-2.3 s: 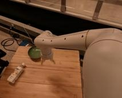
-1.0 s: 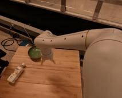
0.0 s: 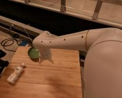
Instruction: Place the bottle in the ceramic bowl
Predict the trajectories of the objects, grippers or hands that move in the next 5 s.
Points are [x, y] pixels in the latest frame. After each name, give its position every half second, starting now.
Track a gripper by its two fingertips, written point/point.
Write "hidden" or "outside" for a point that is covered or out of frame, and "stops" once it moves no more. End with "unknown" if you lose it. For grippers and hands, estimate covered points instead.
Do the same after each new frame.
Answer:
robot's right gripper: [41, 64]/[53, 63] [27, 64]/[40, 62] [18, 65]/[30, 63] [17, 65]/[30, 62] [11, 65]/[24, 62] [9, 67]/[21, 64] [13, 69]/[24, 66] [12, 71]/[24, 68] [14, 73]/[25, 69] [17, 72]/[23, 70] [19, 70]/[20, 70]

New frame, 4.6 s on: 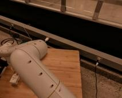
white labeled bottle: [17, 75] [17, 75] [11, 72] [8, 65] [6, 62] [12, 57] [19, 51] [20, 51] [23, 49] [30, 45] [33, 47]
robot's right gripper: [18, 72]/[22, 70] [18, 69]/[19, 69] [14, 65]/[14, 65] [7, 57]/[8, 56] [7, 55]/[8, 55] [13, 49]/[14, 48] [21, 44]/[22, 44] [22, 44]/[23, 44] [24, 43]/[25, 43] [34, 39]/[35, 39] [37, 42]/[38, 42]

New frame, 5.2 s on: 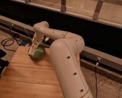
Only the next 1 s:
white labeled bottle: [33, 48] [35, 49] [36, 50]
robot's right gripper: [37, 44]/[38, 44] [34, 44]/[41, 45] [32, 43]/[43, 45]

